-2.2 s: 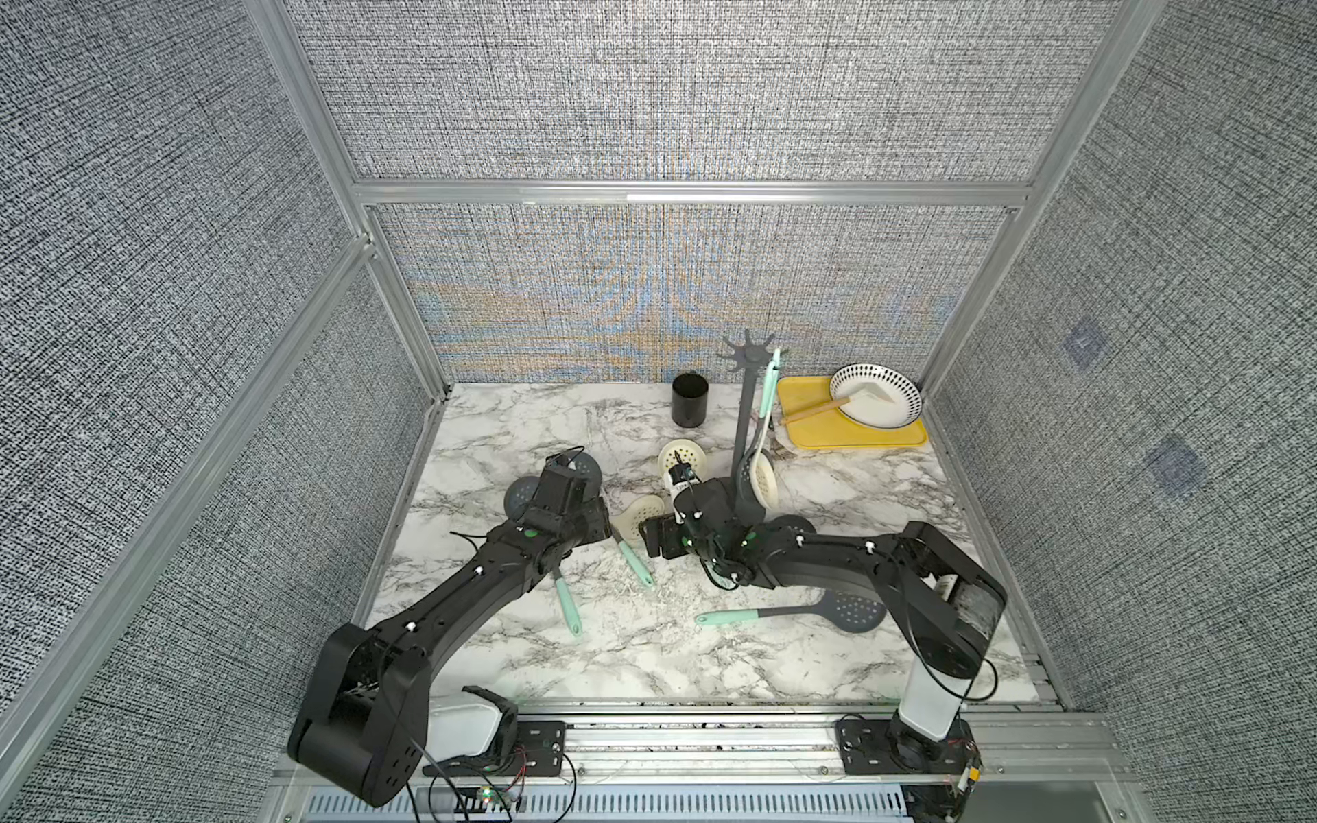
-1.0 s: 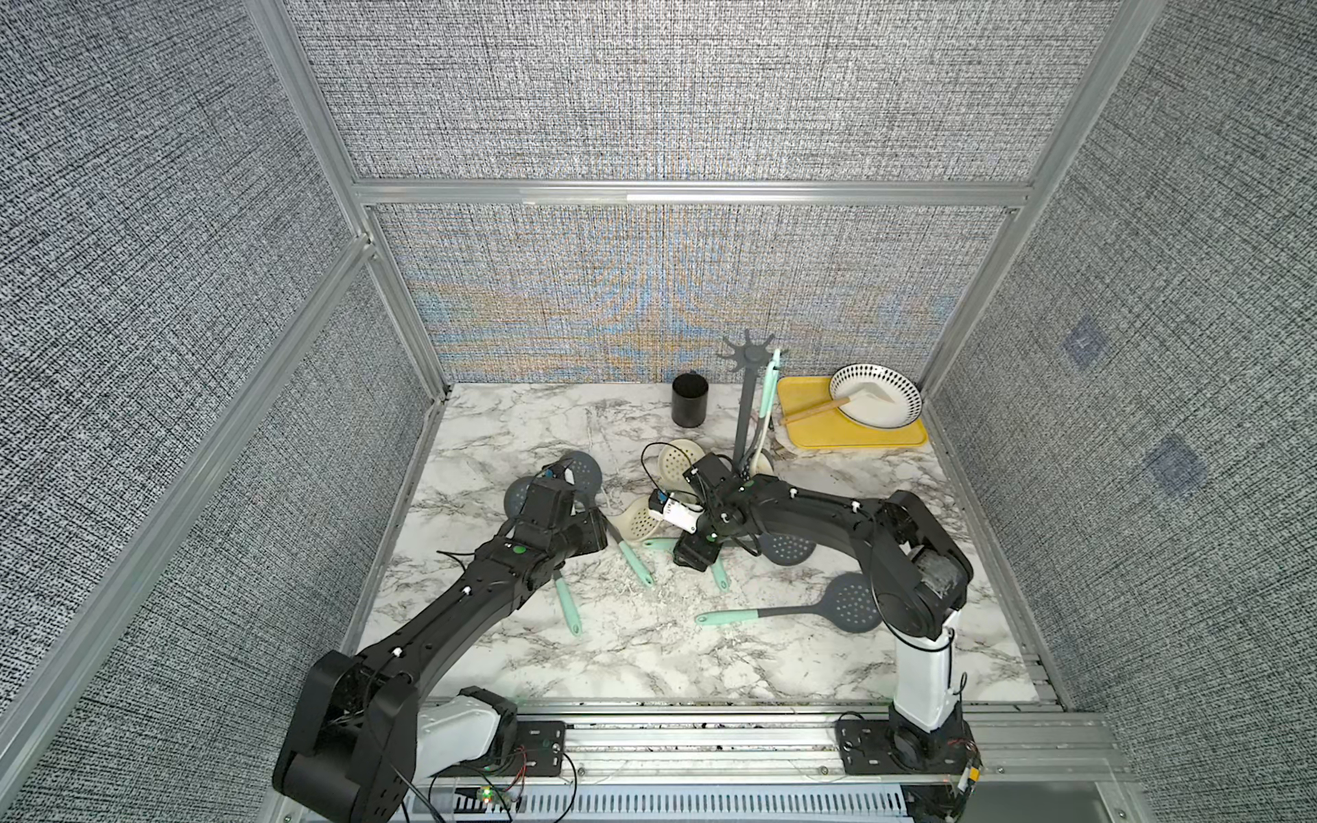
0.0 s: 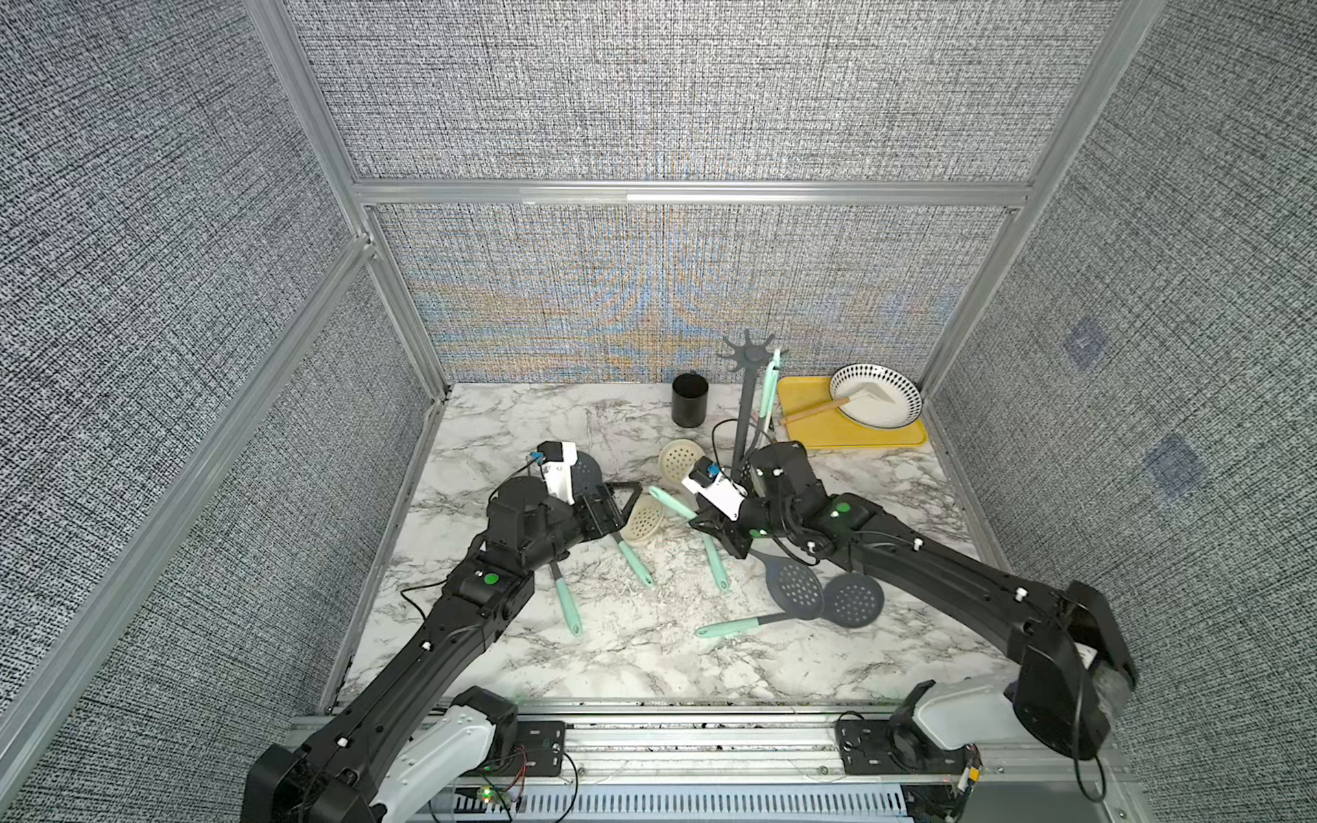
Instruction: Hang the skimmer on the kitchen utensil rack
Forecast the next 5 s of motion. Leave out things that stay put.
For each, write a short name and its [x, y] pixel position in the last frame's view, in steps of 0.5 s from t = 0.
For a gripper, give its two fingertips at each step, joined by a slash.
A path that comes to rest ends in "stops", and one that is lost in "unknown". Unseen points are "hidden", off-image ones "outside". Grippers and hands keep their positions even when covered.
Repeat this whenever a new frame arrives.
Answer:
dark gray skimmer with mint handle: [743, 551] [719, 547] [699, 542] [685, 538] [688, 530] [683, 525] [728, 528] [799, 522] [842, 517] stops
gray utensil rack: [739, 444] [739, 444] [739, 444] [739, 444] [739, 444] [739, 444] [739, 444] [739, 444] [738, 447] [736, 460] [732, 471]
robot's left gripper: [610, 496]/[641, 487] [655, 452]/[673, 462] [673, 457]/[676, 460] [649, 457]/[654, 458] [649, 452]/[655, 453] [645, 447]/[651, 447] [639, 454]/[679, 473] [705, 403]/[728, 425] [737, 399]/[745, 418] [758, 404]/[761, 415] [751, 415]/[754, 421]
robot's right gripper: [691, 523]/[693, 518] [671, 495]/[672, 491] [662, 503]/[667, 486] [657, 520]/[683, 481] [657, 494]/[662, 488] [650, 488]/[656, 482] [739, 482]/[745, 478] [819, 475]/[826, 472] stops

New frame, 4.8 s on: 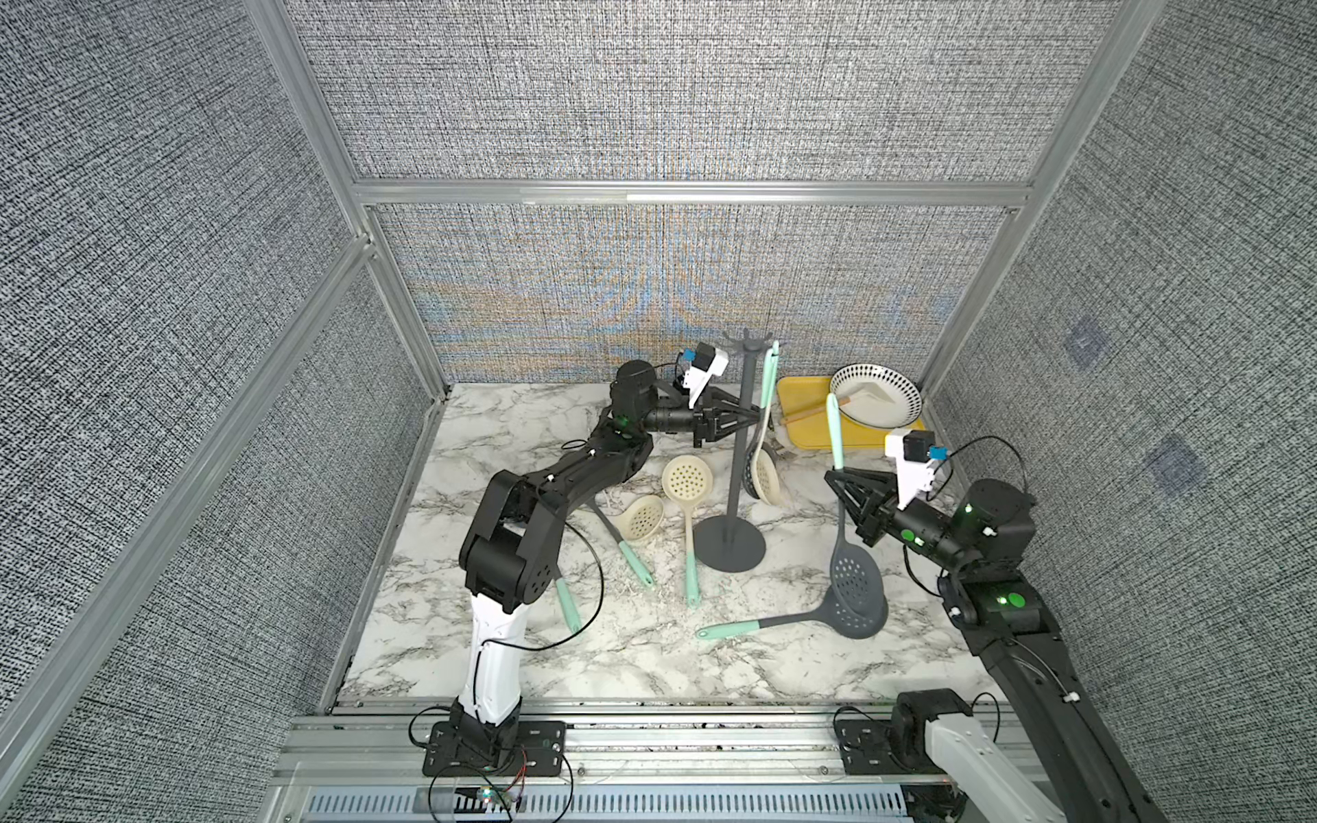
dark gray skimmer with mint handle: [846, 521] [852, 524] [861, 531] [866, 535] [867, 529] [873, 502] [862, 477] [864, 471] [857, 472] [849, 474] [840, 476]
robot's left gripper: [758, 410]/[759, 417] [752, 419]/[759, 426] [759, 415]/[770, 421] [755, 415]/[767, 418] [724, 424]/[783, 437] [693, 446]/[751, 467] [688, 465]/[735, 488] [718, 443]/[749, 460] [722, 440]/[753, 457] [730, 440]/[758, 457] [735, 444]/[761, 461]
robot's right gripper: [827, 473]/[832, 470] [830, 477]/[835, 474] [851, 477]/[858, 474] [852, 480]/[859, 477] [855, 478]/[861, 475] [855, 452]/[862, 450] [836, 442]/[839, 437] [837, 443]/[838, 436] [829, 443]/[830, 437] [822, 446]/[823, 439] [813, 449]/[814, 443]

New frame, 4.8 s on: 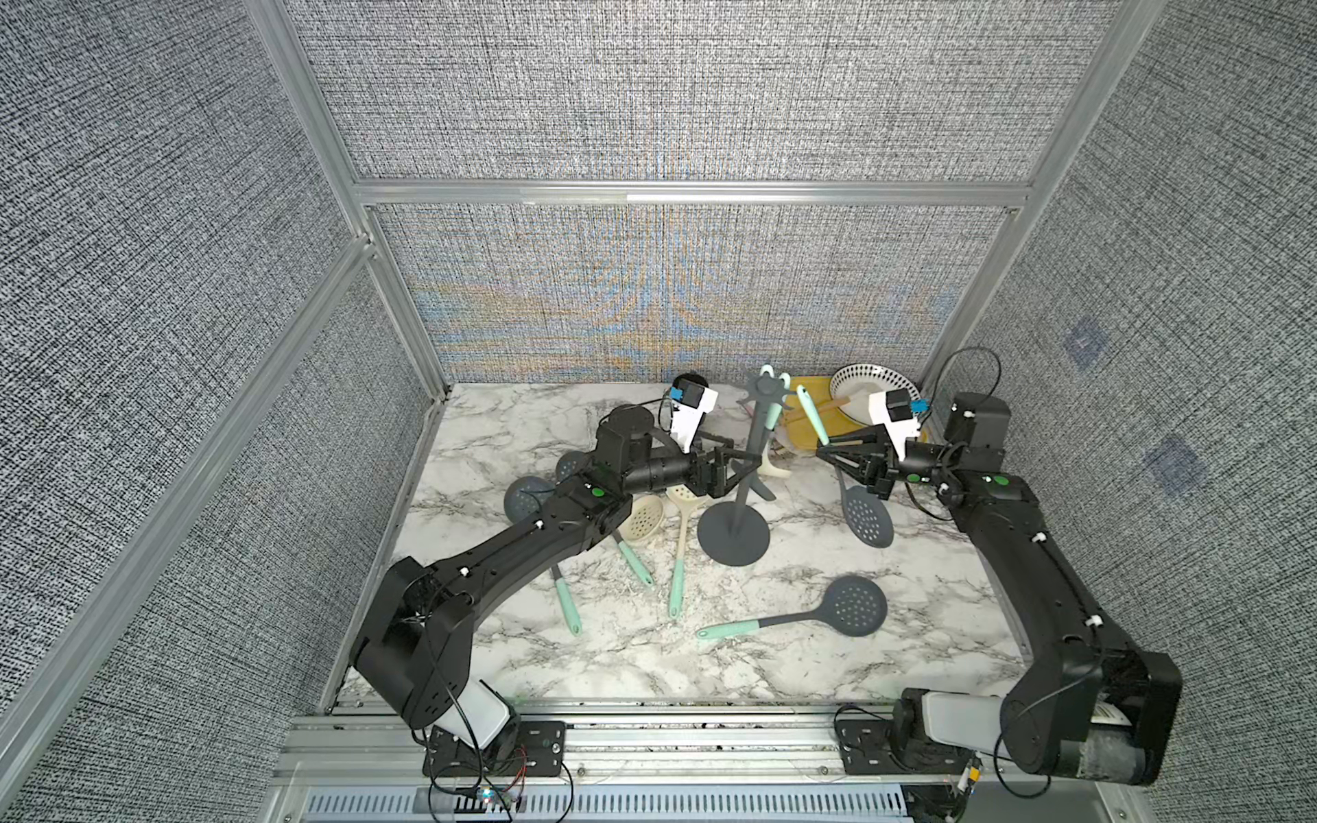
dark gray skimmer with mint handle: [846, 475] [831, 477] [782, 465] stops
robot's left gripper: [734, 443]/[760, 460] [736, 444]/[761, 460] [710, 443]/[746, 465] [644, 514]/[688, 534] [647, 569]/[684, 584] [663, 557]/[697, 569] [666, 565]/[691, 573] [660, 567]/[668, 569] [635, 567]/[641, 569] [601, 578]/[635, 578] [610, 567]/[641, 564]
robot's right gripper: [817, 450]/[818, 443] [807, 453]/[808, 447] [804, 469]/[813, 435] [794, 513]/[823, 496] [752, 586]/[780, 572] [763, 574]/[793, 565] [764, 574]/[793, 565] [764, 574]/[794, 564] [749, 584]/[778, 564] [706, 620]/[730, 589] [697, 613]/[723, 587]

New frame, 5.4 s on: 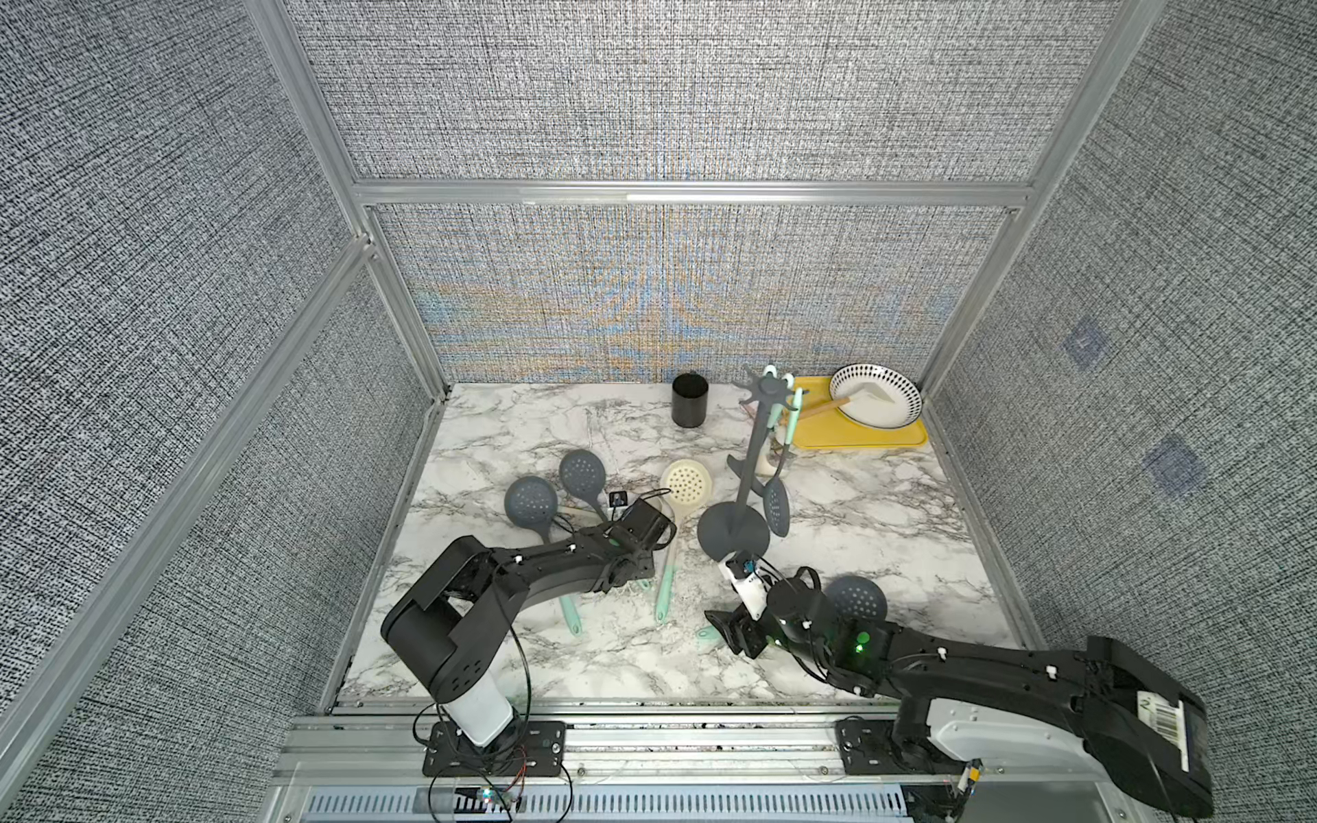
dark gray skimmer with mint handle: [605, 512] [596, 496] [586, 479] [618, 492] [640, 525] [654, 528] [668, 532] [676, 536] [689, 545] [738, 564] [779, 575]
robot's left gripper: [614, 560]/[640, 557] [595, 570]/[603, 569] [577, 548]/[583, 548] [576, 573]/[583, 575] [589, 589]/[596, 592] [602, 577]/[608, 580] [611, 582]/[616, 585] [614, 582]/[620, 586] [596, 561]/[634, 587] [538, 514]/[597, 542] [617, 460]/[670, 490]
robot's right gripper: [706, 614]/[732, 588] [711, 608]/[737, 584] [710, 595]/[738, 568] [685, 608]/[702, 550] [653, 570]/[651, 524] [637, 577]/[628, 544] [636, 568]/[630, 543] [628, 562]/[626, 552] [634, 565]/[632, 557] [687, 549]/[690, 540] [753, 539]/[758, 533]

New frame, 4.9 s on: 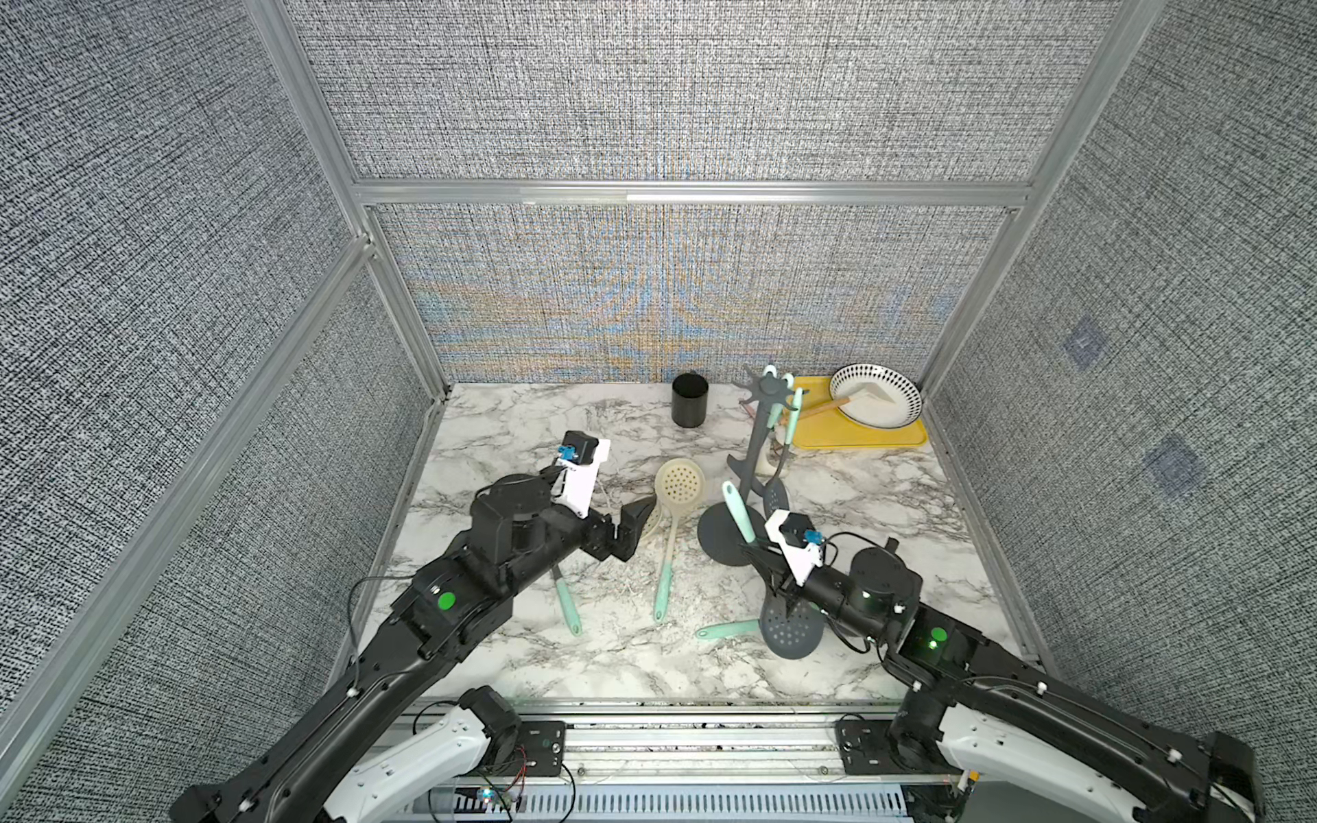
dark gray skimmer with mint handle: [770, 582] [819, 543] [820, 529] [821, 518] [817, 516] [807, 510] [782, 493] stops
robot's left gripper: [599, 471]/[654, 500] [674, 436]/[722, 468] [703, 426]/[744, 455] [722, 427]/[757, 454] [730, 429]/[764, 456] [735, 431]/[767, 458] [718, 440]/[755, 468] [674, 462]/[717, 485] [607, 558]/[652, 572] [659, 603]/[695, 626] [715, 597]/[742, 634]
robot's right gripper: [739, 545]/[744, 539] [802, 495]/[809, 492] [797, 473]/[803, 469] [795, 478]/[800, 474] [792, 478]/[798, 474] [785, 476]/[790, 472] [771, 477]/[789, 465] [783, 502]/[806, 484] [747, 575]/[767, 549] [736, 606]/[757, 592] [790, 578]/[809, 581]

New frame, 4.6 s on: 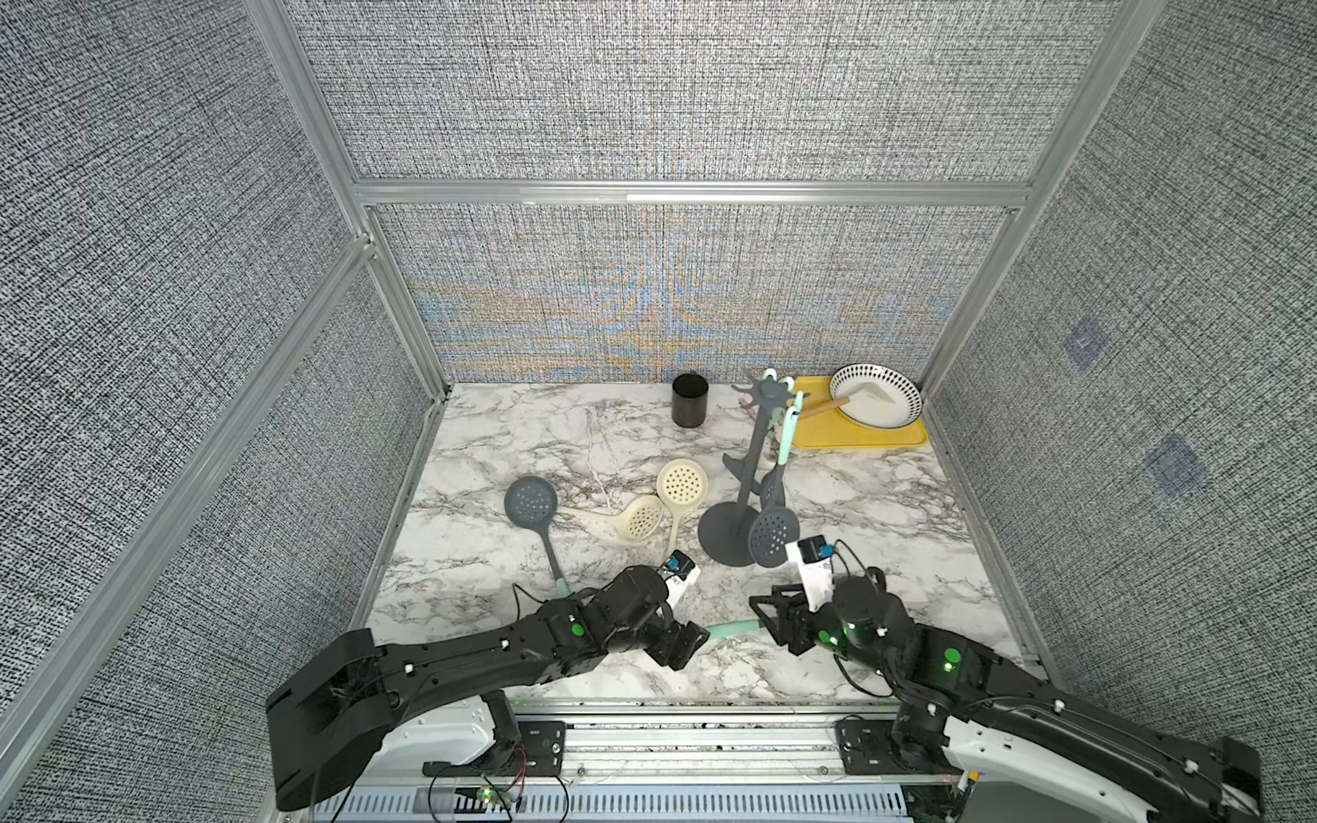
dark gray skimmer with mint handle: [809, 613] [809, 613] [809, 613] [797, 605] [783, 598] [771, 596] [752, 630] [726, 708] [726, 722] stops
robot's left gripper: [674, 608]/[707, 636] [716, 601]/[741, 638] [714, 618]/[733, 654] [715, 625]/[724, 641] [697, 635]/[702, 646] [690, 626]/[696, 637] [662, 621]/[666, 634] [654, 627]/[655, 629] [612, 572]/[633, 584] [600, 566]/[620, 570] [597, 566]/[614, 568]
robot's right gripper: [751, 599]/[772, 590] [789, 580]/[808, 583] [788, 582]/[806, 583] [791, 577]/[809, 578] [786, 576]/[805, 572] [756, 583]/[771, 560] [734, 629]/[734, 590] [710, 660]/[703, 626] [713, 681]/[706, 647] [716, 720]/[705, 688] [712, 735]/[702, 709]

